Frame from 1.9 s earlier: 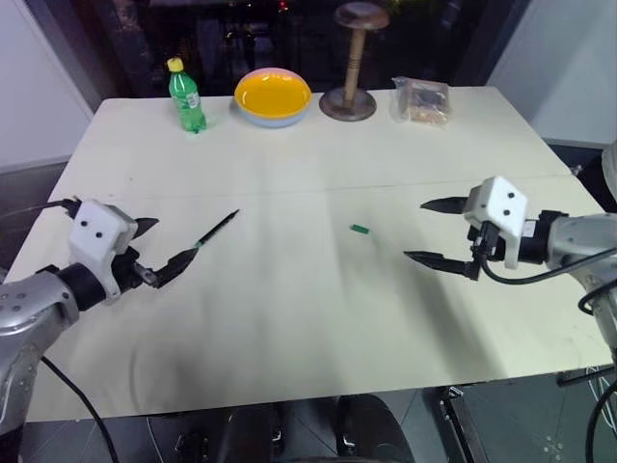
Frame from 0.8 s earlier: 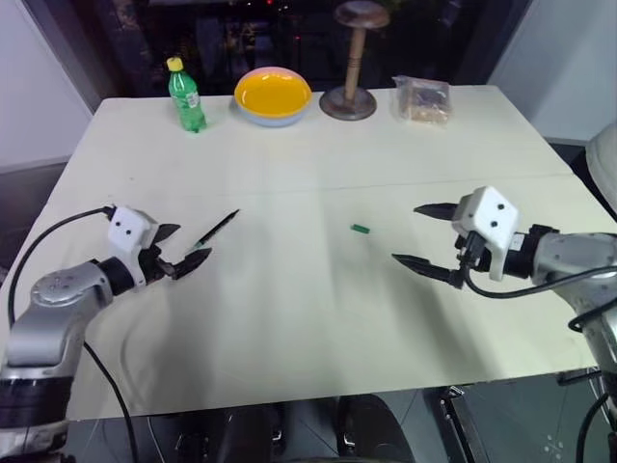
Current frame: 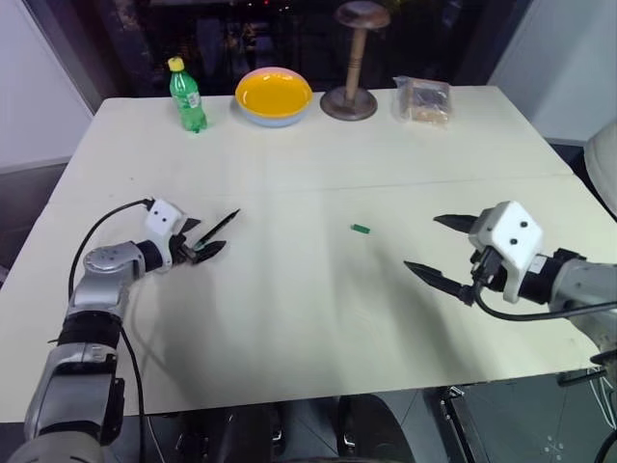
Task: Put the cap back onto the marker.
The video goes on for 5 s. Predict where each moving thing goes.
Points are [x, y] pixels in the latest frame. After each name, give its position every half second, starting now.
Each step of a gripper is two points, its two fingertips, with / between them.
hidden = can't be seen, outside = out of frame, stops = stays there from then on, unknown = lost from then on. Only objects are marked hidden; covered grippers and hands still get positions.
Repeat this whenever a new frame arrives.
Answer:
black marker: [215, 230] [215, 230] [213, 233] [230, 212] [233, 218] [217, 238] [219, 238] [235, 238] [250, 237] [259, 234] [263, 232]
green marker cap: [360, 229] [360, 229] [360, 229] [360, 229] [360, 229] [360, 229] [358, 229] [349, 228] [340, 228] [331, 226] [323, 225]
left gripper: [202, 221]/[227, 241] [209, 224]/[220, 233] [212, 231]/[217, 237] [228, 210]/[231, 218] [230, 215]/[233, 225] [217, 234]/[220, 243] [219, 234]/[222, 243] [234, 234]/[236, 243] [249, 234]/[251, 242] [257, 231]/[259, 240] [261, 230]/[263, 238]
right gripper: [433, 219]/[403, 261] [437, 216]/[406, 258] [433, 214]/[404, 256] [399, 210]/[379, 249] [367, 213]/[355, 245] [359, 214]/[348, 245] [356, 216]/[345, 242] [345, 219]/[339, 238] [334, 222]/[332, 234] [323, 222]/[323, 231] [316, 221]/[316, 231]

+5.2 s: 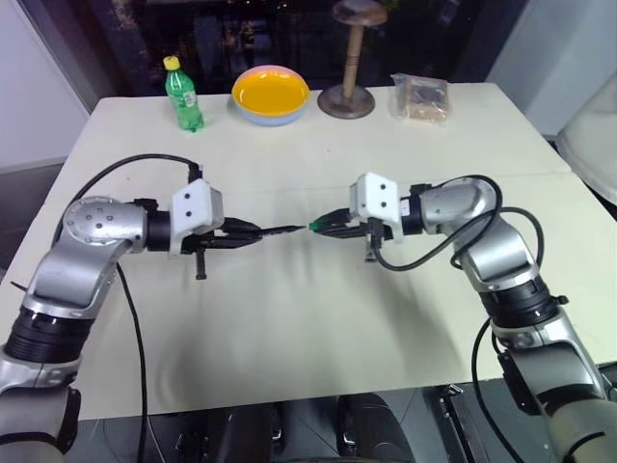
black marker: [264, 232] [266, 232] [269, 231] [271, 230] [273, 231] [276, 234] [275, 231] [277, 230] [277, 230] [275, 237] [249, 248]
green marker cap: [320, 226] [318, 226] [316, 226] [314, 226] [314, 226] [314, 232] [313, 229] [314, 228] [315, 228] [312, 232] [273, 233]
left gripper: [262, 230]/[264, 237] [264, 229]/[265, 237] [266, 228]/[267, 237] [268, 227]/[269, 236] [271, 227]/[272, 236] [274, 230]/[275, 238] [273, 227]/[274, 235] [275, 226]/[275, 234] [275, 226]/[275, 235] [272, 234]/[274, 242] [246, 248]/[251, 252]
right gripper: [313, 222]/[313, 231] [311, 222]/[311, 231] [309, 222]/[309, 231] [308, 222]/[308, 231] [307, 222]/[307, 232] [307, 228]/[308, 238] [306, 225]/[307, 235] [308, 224]/[308, 234] [306, 223]/[307, 240] [293, 219]/[300, 270] [321, 224]/[318, 271]

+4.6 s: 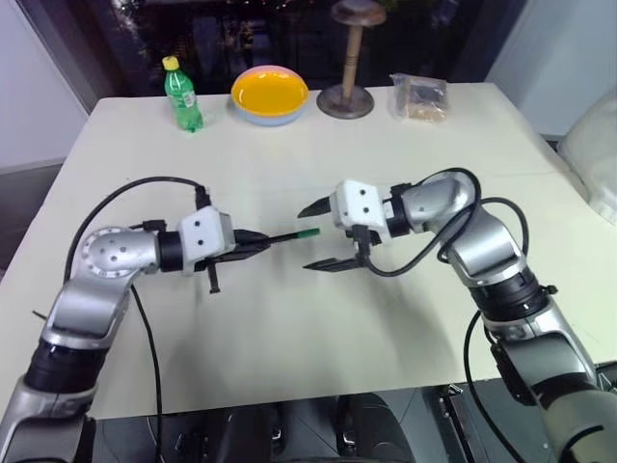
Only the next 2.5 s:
black marker: [271, 240] [244, 250] [221, 259] [223, 265] [227, 270] [227, 270]
green marker cap: [308, 233] [265, 233] [228, 234] [229, 241] [234, 247] [233, 248]
left gripper: [269, 237]/[271, 245] [240, 250]/[246, 254] [216, 261]/[226, 262] [218, 267]/[228, 268] [215, 271]/[239, 273] [204, 269]/[250, 272]
right gripper: [296, 217]/[302, 267] [327, 226]/[322, 273] [352, 232]/[338, 277] [353, 231]/[338, 276] [353, 232]/[339, 278] [353, 234]/[339, 282]

